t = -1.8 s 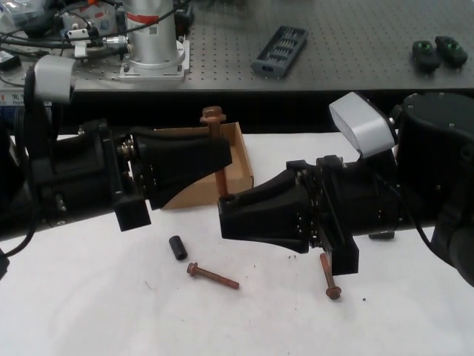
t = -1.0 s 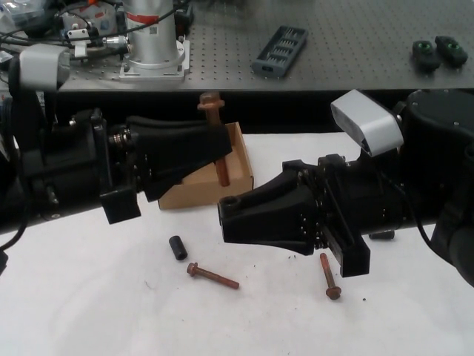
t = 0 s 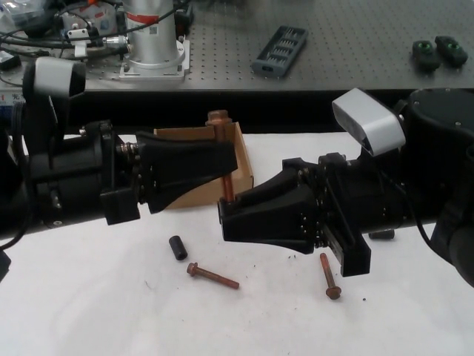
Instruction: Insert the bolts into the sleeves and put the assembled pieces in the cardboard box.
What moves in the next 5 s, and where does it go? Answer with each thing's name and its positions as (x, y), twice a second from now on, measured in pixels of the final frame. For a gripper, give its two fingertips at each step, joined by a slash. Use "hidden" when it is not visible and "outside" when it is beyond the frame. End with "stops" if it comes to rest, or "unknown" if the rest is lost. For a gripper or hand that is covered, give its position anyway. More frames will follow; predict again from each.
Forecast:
rusty bolt: (223, 156) (225, 165) (223, 180) (207, 155) (190, 129) (193, 145) (195, 177) (186, 183) hidden hidden hidden
black sleeve: (231, 214) (231, 215) (226, 209) (208, 169) (191, 129) (191, 142) (193, 175) (184, 182) hidden hidden hidden
left gripper: (235, 159)/(230, 150) (236, 167)/(232, 158) (225, 188)/(218, 178) (163, 184)/(146, 170) (102, 179)/(75, 162) (73, 198)/(44, 182) (77, 208)/(57, 197) (107, 191)/(86, 177) (173, 185)/(166, 164) (204, 218)/(215, 203) (203, 242)/(213, 229)
right gripper: (224, 227)/(221, 213) (223, 229)/(220, 214) (219, 222)/(216, 208) (201, 179)/(200, 167) (183, 136)/(183, 126) (185, 127)/(194, 119) (206, 140)/(216, 130) (249, 149)/(246, 135) (333, 174)/(328, 162) (411, 192)/(409, 182) (437, 196)/(435, 187)

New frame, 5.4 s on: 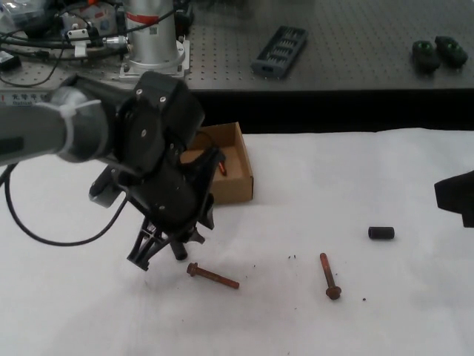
rusty bolt: (212, 277) (212, 277) (212, 277) (212, 277) (212, 277) (211, 280) (223, 260) (220, 150) (105, 69) (10, 113) hidden
left gripper: (203, 240)/(212, 227) (218, 240)/(227, 226) (209, 259)/(219, 245) (203, 277)/(216, 258) (207, 284)/(222, 260) (208, 287)/(216, 273) (220, 263)/(225, 256) (225, 147)/(239, 131) (112, 61)/(122, 44) outside outside
right gripper: (438, 199)/(436, 189) (446, 189)/(444, 180) (441, 192)/(440, 183) (436, 196)/(435, 186) (436, 196)/(435, 186) (436, 196)/(435, 186) (436, 196)/(435, 186) (389, 216)/(387, 206) (279, 197)/(274, 180) (191, 227)/(210, 210) (173, 242)/(202, 231)

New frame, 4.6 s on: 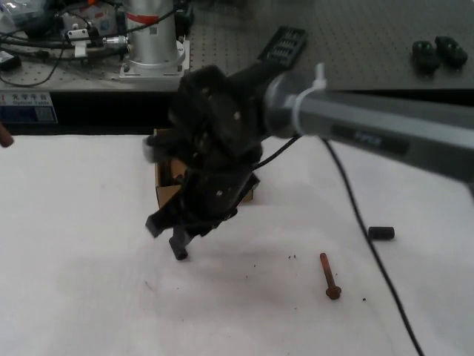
rusty bolt: (2, 131) hidden hidden hidden hidden hidden hidden (172, 126) (218, 151) (221, 146) (227, 146)
black sleeve: (178, 248) (178, 248) (178, 248) (181, 245) (187, 240) (193, 236) (237, 248) (268, 249) (277, 235) (268, 229) (252, 237)
left gripper: outside outside outside outside outside outside outside (181, 123)/(176, 114) (228, 147)/(223, 139) (232, 142)/(227, 134) (237, 143)/(233, 136)
right gripper: (179, 245)/(207, 229) (171, 242)/(201, 231) (161, 250)/(194, 238) (163, 251)/(193, 240) (174, 247)/(195, 240) (185, 243)/(198, 240) (230, 259)/(236, 250) (260, 262)/(262, 250) (269, 247)/(270, 234) (260, 240)/(261, 227) (245, 248)/(245, 235)

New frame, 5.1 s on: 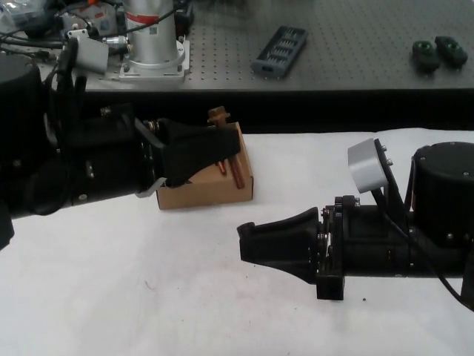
rusty bolt: (228, 146) (232, 152) (232, 169) (222, 157) (223, 155) (225, 160) (226, 171) (229, 168) (232, 165) (227, 160) (212, 154)
black sleeve: (249, 240) (247, 229) (244, 222) (243, 225) (238, 208) (237, 208) (235, 205) (234, 186) (233, 167) (226, 153) (211, 146)
left gripper: (239, 144)/(235, 136) (243, 149)/(238, 141) (242, 164)/(238, 156) (234, 156)/(230, 148) (233, 152)/(229, 144) (236, 157)/(232, 148) (234, 161)/(227, 152) (218, 134)/(196, 123) (202, 108)/(165, 94) (154, 104)/(117, 89) (59, 134)/(44, 122)
right gripper: (241, 251)/(242, 237) (238, 240)/(240, 227) (237, 232)/(238, 220) (235, 236)/(236, 223) (229, 218)/(230, 205) (228, 218)/(229, 206) (226, 215)/(228, 203) (224, 193)/(226, 182) (223, 172)/(224, 162) (216, 156)/(220, 148) (203, 149)/(212, 143)

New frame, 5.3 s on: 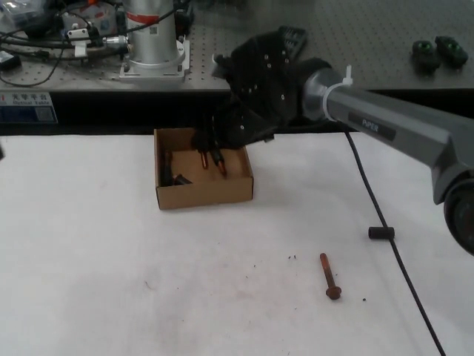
rusty bolt: (202, 150) (203, 155) (189, 172) (190, 172) (191, 172) hidden hidden hidden (190, 172) stops
black sleeve: (201, 142) (201, 147) (187, 171) (188, 171) (190, 171) hidden hidden hidden (189, 171) stops
left gripper: (1, 152)/(0, 141) outside outside outside (221, 140)/(198, 95) (247, 185)/(242, 141) (235, 172)/(228, 136) (224, 160)/(215, 131) (185, 168)/(180, 138) (116, 139)/(81, 124) (79, 167)/(34, 157)
right gripper: (195, 145)/(207, 140) (194, 150)/(207, 145) (184, 152)/(213, 158) (255, 150)/(268, 148) (319, 173)/(319, 163) (350, 266)/(351, 256) (336, 258)/(345, 255) (322, 251)/(339, 253) (324, 258)/(345, 263) (322, 266)/(344, 268) (318, 288)/(341, 286)

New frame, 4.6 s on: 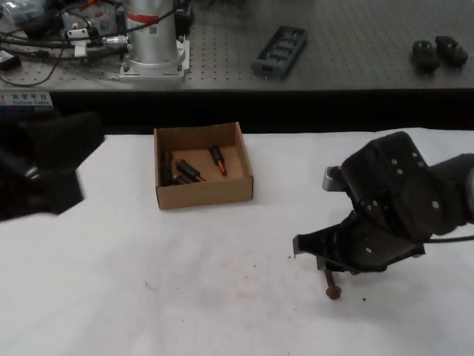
rusty bolt: (330, 277) (330, 277) (308, 299) (270, 314) (249, 314) (237, 314) (237, 314) (237, 314) (237, 314) (245, 304) (227, 233)
left gripper: (102, 130)/(59, 119) (73, 176)/(28, 166) (43, 194)/(8, 184) (38, 220)/(15, 204) (109, 265)/(92, 230) (190, 308)/(185, 265) (225, 316)/(231, 281) (237, 317)/(244, 286) (238, 331)/(246, 299) (247, 315)/(248, 298) (231, 235)/(225, 227)
right gripper: (320, 267)/(342, 268) (317, 293)/(341, 291) (304, 306)/(315, 299) (275, 320)/(281, 303) (256, 277)/(267, 259) (306, 249)/(327, 228) (358, 260)/(383, 242) (364, 279)/(388, 261) (364, 289)/(389, 272) (370, 288)/(395, 272) (364, 238)/(391, 237)

